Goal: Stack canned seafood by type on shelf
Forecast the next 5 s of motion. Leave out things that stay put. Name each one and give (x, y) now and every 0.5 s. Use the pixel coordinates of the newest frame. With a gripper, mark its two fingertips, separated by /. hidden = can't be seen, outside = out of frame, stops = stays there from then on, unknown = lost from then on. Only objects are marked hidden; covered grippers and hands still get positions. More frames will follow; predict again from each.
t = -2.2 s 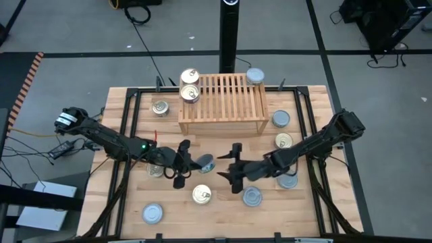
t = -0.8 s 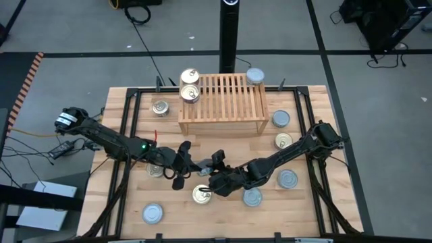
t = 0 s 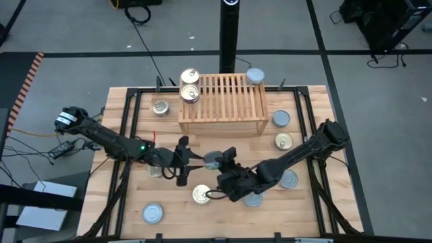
blue-lidded seafood can: (213, 161) (229, 132) (247, 109) (255, 101) (260, 97) (260, 97) (256, 98) (254, 96) hidden hidden hidden
robot's right gripper: (217, 164)/(216, 158) (231, 138)/(231, 132) (249, 114)/(249, 108) (258, 104)/(258, 98) (258, 104)/(259, 95) (256, 106)/(257, 95) (248, 107)/(248, 101) (243, 107)/(244, 102) (247, 99)/(248, 99) (252, 100)/(252, 100) (249, 98)/(249, 98)

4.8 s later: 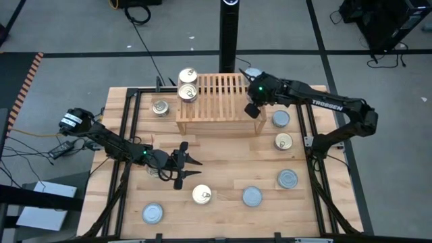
robot's left gripper: (202, 165)/(201, 172) (202, 166)/(201, 173) (201, 168)/(200, 171) (202, 174)/(202, 174) (209, 169)/(209, 169) (215, 145)/(215, 145) (213, 165)/(213, 165) (212, 168)/(212, 168) (209, 179)/(209, 179) (200, 184)/(200, 185) (196, 178)/(197, 183)
robot's right gripper: (250, 98)/(250, 98) (248, 98)/(248, 98) (241, 122)/(241, 122) (234, 160)/(234, 160) (237, 147)/(237, 147) (238, 150)/(238, 149) (241, 160)/(241, 159) (244, 168)/(244, 167) (245, 173)/(245, 172) (243, 168)/(243, 167) (242, 164)/(242, 163)

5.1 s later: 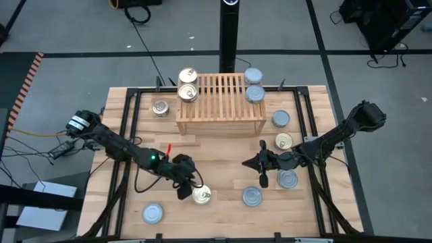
silver pull-tab can: (202, 194) (202, 194) (202, 195) (202, 195) (207, 186) (210, 172) (211, 168) (215, 169) (215, 161) (215, 153) (206, 128)
robot's left gripper: (195, 178)/(196, 183) (196, 181)/(198, 186) (196, 186)/(197, 191) (198, 188)/(198, 188) (206, 178)/(206, 178) (208, 162)/(208, 162) (210, 166)/(210, 166) (214, 168)/(214, 168) (214, 158)/(214, 158) (213, 147)/(213, 147) (201, 120)/(201, 120)

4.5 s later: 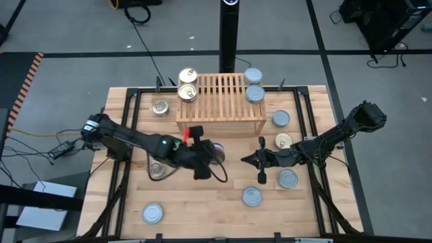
silver pull-tab can: (215, 153) (206, 128) (198, 102) (191, 80) (188, 71) stops
robot's left gripper: (213, 147)/(213, 147) (201, 120)/(201, 120) (192, 89)/(192, 89) (184, 67)/(184, 67) (181, 58)/(181, 58) (183, 61)/(183, 61) (181, 64)/(181, 64) (180, 63)/(182, 64) (184, 63)/(186, 65) (210, 90)/(210, 90) (210, 138)/(210, 139)

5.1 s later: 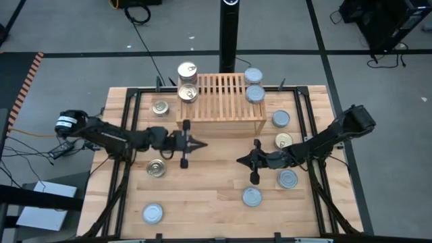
robot's left gripper: (208, 144)/(208, 144) (204, 153)/(204, 154) (204, 153)/(204, 154) (204, 157)/(203, 157) stops
robot's right gripper: (237, 161)/(237, 160) (233, 163)/(233, 160) (230, 167)/(231, 158) (227, 172)/(228, 163) (224, 173)/(224, 163) (234, 177)/(235, 168) (270, 158)/(272, 154) (277, 149)/(277, 149) (283, 142)/(283, 142) (286, 150)/(286, 150) (279, 139)/(279, 139)

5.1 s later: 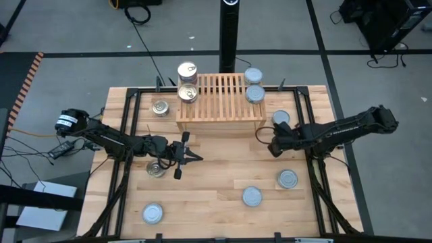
robot's right gripper: (279, 138)/(279, 138) (284, 143)/(284, 143) (287, 145)/(288, 145) (287, 127)/(287, 127) (284, 114)/(284, 114) (284, 121)/(284, 121) (286, 117)/(286, 117) (285, 101)/(286, 101) (281, 102)/(281, 102) (283, 111)/(283, 111) (282, 123)/(282, 123)

